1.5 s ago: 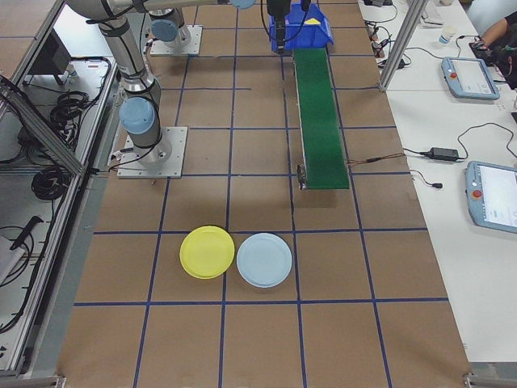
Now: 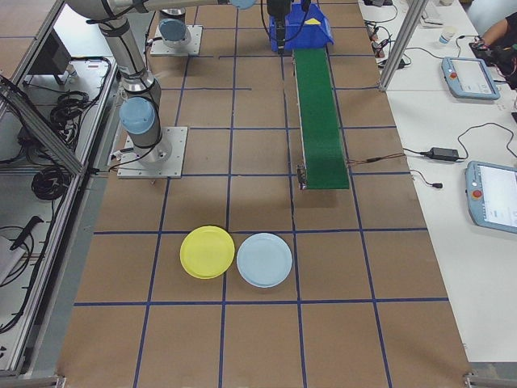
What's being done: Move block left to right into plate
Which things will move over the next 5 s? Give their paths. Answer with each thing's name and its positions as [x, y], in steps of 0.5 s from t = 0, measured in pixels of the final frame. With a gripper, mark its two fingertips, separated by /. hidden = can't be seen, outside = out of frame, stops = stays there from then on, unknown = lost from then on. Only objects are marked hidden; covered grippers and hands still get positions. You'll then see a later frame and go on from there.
purple block: hidden hidden hidden hidden hidden hidden hidden [309, 51] [309, 56] [310, 61] [311, 66]
robot's left gripper: outside/[291, 9] [290, 13]/[290, 23] [287, 22]/[287, 30] [286, 29]/[286, 31] [291, 15]/[291, 17] [298, 9]/[299, 11] [309, 38]/[309, 40] [309, 46]/[311, 56] [309, 41]/[312, 51] [314, 18]/[315, 30] [318, 5]/[321, 16]
robot's right gripper: [280, 37]/[281, 53] [280, 37]/[281, 53] [280, 38]/[281, 54] [280, 38]/[281, 54] [280, 38]/[281, 54] [280, 38]/[281, 54] [280, 38]/[281, 54] [280, 38]/[281, 54] [280, 39]/[281, 55] [285, 49]/[287, 66] [289, 61]/[292, 78]

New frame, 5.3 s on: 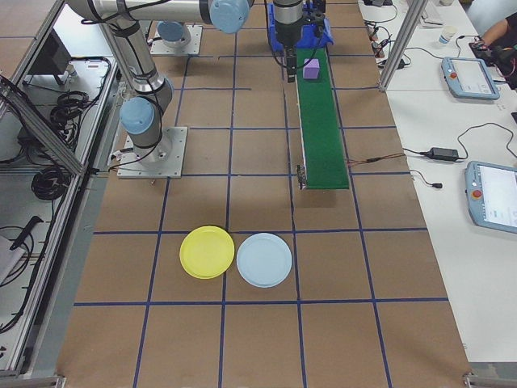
purple block: [311, 69] [312, 74] [313, 79] [314, 83] [314, 88] [315, 93] [316, 98] [316, 102] [318, 107] [318, 114] [319, 120]
yellow block: hidden [312, 26] [312, 25] [312, 24] [312, 24] [311, 25] [311, 25] [311, 32] [313, 45] [312, 50] [312, 55]
robot's left gripper: [317, 8]/[322, 19] [313, 17]/[321, 27] [314, 24]/[320, 31] [314, 27]/[317, 30] [313, 18]/[315, 21] [311, 3]/[313, 6] [312, 12]/[313, 15] [314, 35]/[314, 38] [317, 44]/[317, 48] [314, 45]/[314, 57] [316, 34]/[316, 46]
robot's right gripper: [289, 64]/[291, 82] [288, 75]/[290, 94] [286, 101]/[287, 123] [288, 111]/[287, 134] [310, 109]/[312, 134] [322, 126]/[325, 152] [318, 140]/[316, 164] [312, 141]/[308, 165] [311, 142]/[311, 167] [329, 149]/[329, 174] [336, 139]/[337, 163]

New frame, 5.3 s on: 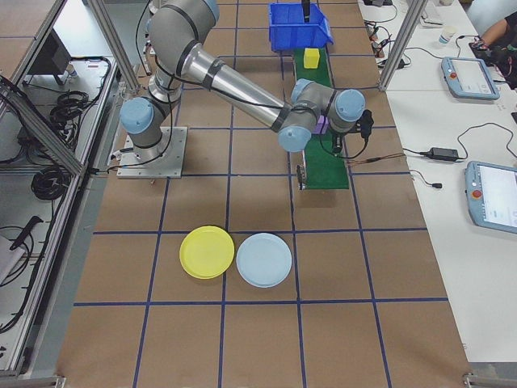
purple block: [319, 124] [318, 130] [319, 136] [320, 147] [321, 159] [298, 208] [272, 258] stops
yellow block: [311, 58] [312, 63] [312, 67] [313, 72] [314, 76] [315, 81] [315, 87] [316, 92] [317, 97] [317, 101] hidden
robot's left gripper: [307, 10]/[308, 22] outside outside outside outside outside outside outside stops
robot's right gripper: [336, 124]/[335, 147] [332, 114]/[329, 136] [324, 124]/[322, 143] [320, 138]/[319, 145] [321, 155]/[321, 162] [299, 210]/[298, 219] [272, 249]/[271, 267] [267, 246]/[265, 272] [270, 241]/[269, 268] [293, 206]/[297, 231] [317, 145]/[326, 165]

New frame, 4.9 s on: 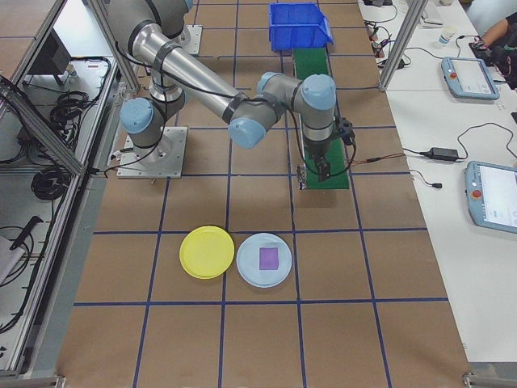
yellow block: hidden hidden [319, 119] [320, 125] [321, 131] [289, 170] [254, 212] [224, 246] [210, 253] stops
robot's right gripper: [313, 158]/[322, 178] [323, 110]/[330, 128] [324, 101]/[328, 119] [323, 114]/[326, 131] [321, 129]/[322, 135] [321, 162]/[321, 168] [282, 227]/[281, 233] [220, 239]/[218, 247] [212, 244]/[210, 262] [215, 241]/[213, 267] [220, 237]/[218, 265]

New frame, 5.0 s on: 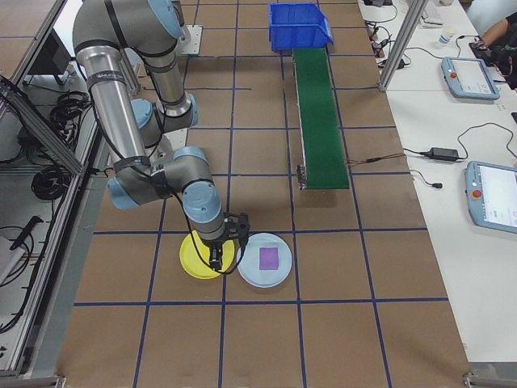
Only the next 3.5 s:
robot's right gripper: [221, 236]/[220, 264] [260, 199]/[267, 225] [290, 153]/[306, 174] [309, 96]/[329, 108] [313, 53]/[324, 68] [302, 33]/[299, 52] [290, 37]/[284, 55] [288, 40]/[283, 58]

